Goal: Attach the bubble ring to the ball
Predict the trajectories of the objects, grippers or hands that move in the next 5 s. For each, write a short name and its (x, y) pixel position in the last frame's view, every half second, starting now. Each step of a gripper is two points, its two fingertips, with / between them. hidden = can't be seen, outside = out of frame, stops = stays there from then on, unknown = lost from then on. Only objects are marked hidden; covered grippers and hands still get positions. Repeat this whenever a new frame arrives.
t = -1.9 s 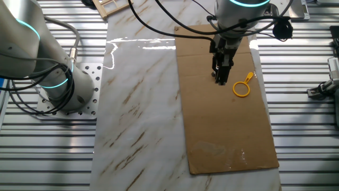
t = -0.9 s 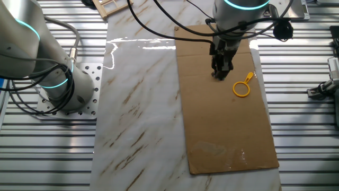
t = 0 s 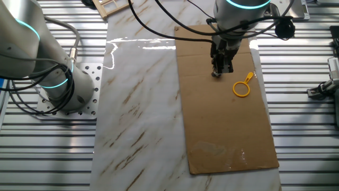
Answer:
gripper: (216, 69)/(216, 69) (216, 69)/(216, 69) (216, 69)/(216, 69) (215, 69)/(215, 69) (215, 69)/(215, 69) (218, 69)/(218, 69) (239, 80)/(239, 80) (245, 82)/(245, 82) (244, 82)/(244, 82) (245, 80)/(245, 81) (245, 76)/(248, 80)

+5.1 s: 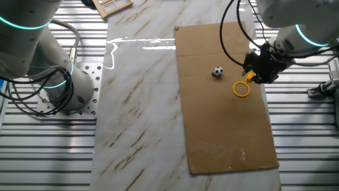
yellow bubble ring with handle: (243, 85) (243, 85) (243, 85) (243, 85) (243, 85) (243, 83) (242, 81) (242, 78) (241, 78) (241, 78) (238, 76)
gripper: (245, 76)/(248, 81) (246, 79)/(249, 83) (248, 78)/(251, 81) (248, 77)/(251, 81) (247, 77)/(251, 81) (245, 78)/(249, 81) (246, 78)/(249, 81) (246, 73)/(248, 76) (246, 73)/(248, 75) (246, 73)/(248, 75) (243, 67)/(245, 69)

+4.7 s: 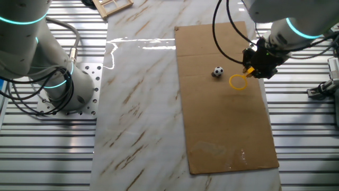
yellow bubble ring with handle: (241, 79) (236, 75) (230, 71) (227, 69) (228, 69) (227, 68) (225, 68) (223, 68) stops
gripper: (245, 72)/(247, 75) (239, 66)/(241, 68) (233, 65)/(235, 67) (234, 64)/(235, 66) (233, 64)/(235, 66) (233, 64)/(235, 66) (232, 62)/(234, 65) (228, 63)/(229, 65) stops

